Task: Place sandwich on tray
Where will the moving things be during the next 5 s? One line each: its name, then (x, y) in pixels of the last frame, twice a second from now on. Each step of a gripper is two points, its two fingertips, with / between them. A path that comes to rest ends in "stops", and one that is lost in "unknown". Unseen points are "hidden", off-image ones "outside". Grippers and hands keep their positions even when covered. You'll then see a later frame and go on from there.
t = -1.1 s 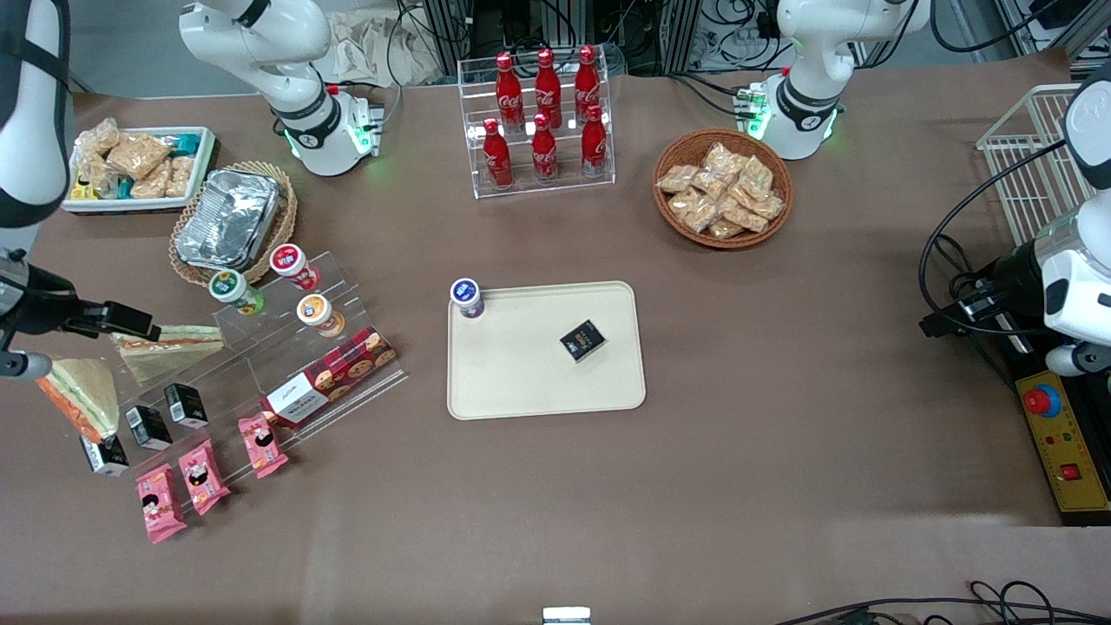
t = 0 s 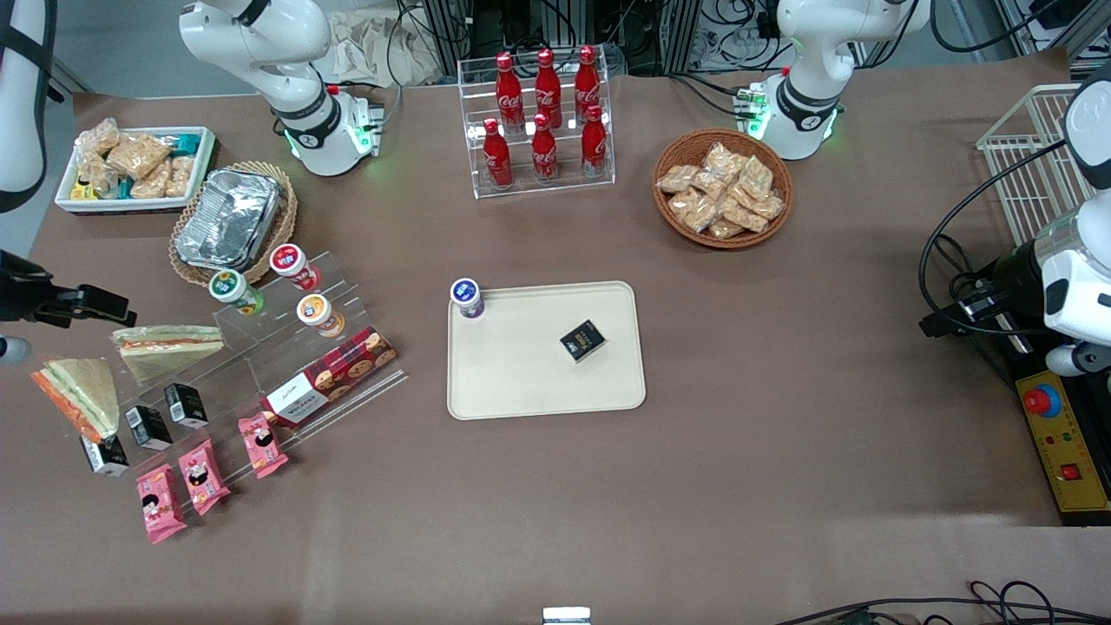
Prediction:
wrapped triangular sandwich with orange filling: (82, 394) (82, 394) (82, 394) (82, 394) (82, 394) (82, 394) (80, 392) (86, 392) (262, 378) (430, 376) (499, 386)
gripper: (71, 322)/(130, 321) (14, 340)/(76, 322) outside/(43, 350) (4, 392)/(63, 368) (21, 392)/(76, 368) (46, 389)/(83, 373) (49, 377)/(64, 370) (53, 377)/(64, 370) (221, 367)/(228, 356) (399, 368)/(403, 357) (463, 385)/(466, 375)

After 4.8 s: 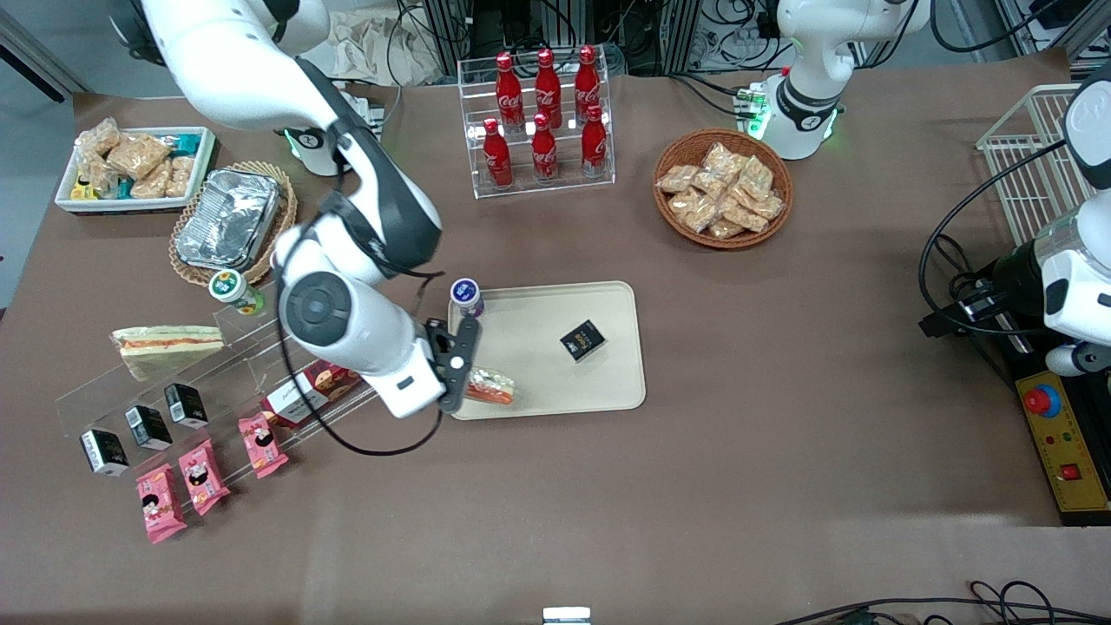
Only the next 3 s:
wrapped triangular sandwich with orange filling: (484, 385) (523, 387) stops
gripper: (446, 381)/(449, 371) (486, 384)/(488, 374) (497, 389)/(503, 366) (489, 403)/(505, 356) (411, 402)/(445, 355) (279, 401)/(336, 362) (135, 347)/(203, 322)

